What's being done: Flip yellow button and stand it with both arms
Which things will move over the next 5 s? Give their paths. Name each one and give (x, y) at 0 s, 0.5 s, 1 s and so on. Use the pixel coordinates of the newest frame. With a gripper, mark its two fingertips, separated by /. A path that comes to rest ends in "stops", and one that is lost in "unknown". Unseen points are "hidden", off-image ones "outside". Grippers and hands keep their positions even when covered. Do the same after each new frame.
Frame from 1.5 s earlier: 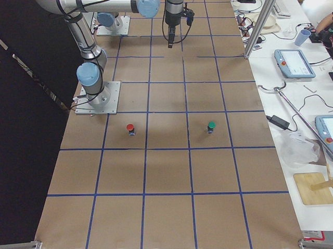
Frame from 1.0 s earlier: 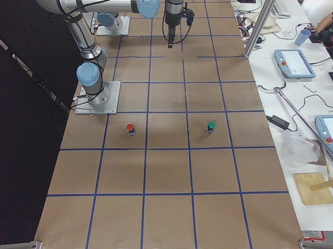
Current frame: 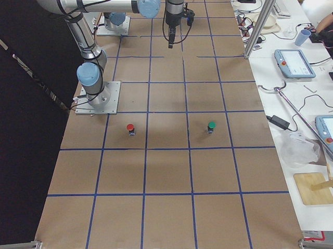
robot gripper: (170, 48)/(170, 44) (170, 48)/(170, 44) (170, 48)/(170, 44) (171, 48)/(171, 44) (172, 48)/(172, 44) (172, 48)/(172, 44) (172, 47)/(172, 43) (172, 46)/(172, 42) (171, 45)/(170, 41) (166, 45)/(166, 41) (162, 45)/(161, 41)

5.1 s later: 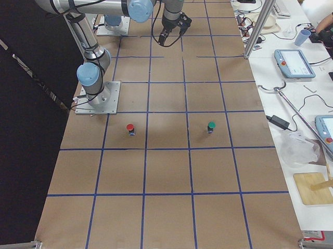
robot gripper: (161, 45)/(160, 40) (169, 30)/(164, 28) (177, 16)/(168, 15) outside outside outside outside outside outside outside outside

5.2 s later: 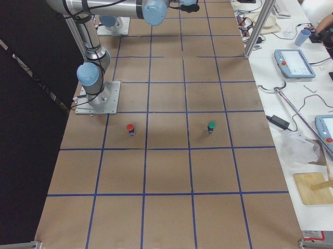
yellow push button: hidden hidden (173, 33) (173, 46) (171, 72) (171, 91) (171, 107) (171, 121) (170, 123) stops
robot gripper: outside outside (175, 34)/(172, 32) (174, 47)/(172, 45) (174, 71)/(170, 69) (173, 90)/(169, 89) (174, 106)/(169, 104) (174, 120)/(168, 119) (173, 122)/(168, 121) stops

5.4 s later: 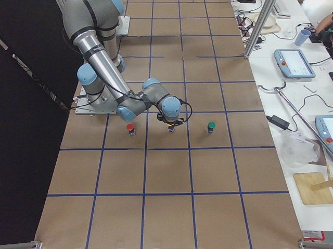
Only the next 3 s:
robot gripper: (174, 125)/(168, 124) (178, 121)/(170, 119) (178, 112)/(170, 108) (171, 92)/(167, 87) (165, 73)/(165, 68) (163, 56)/(162, 52) (162, 48)/(161, 43)

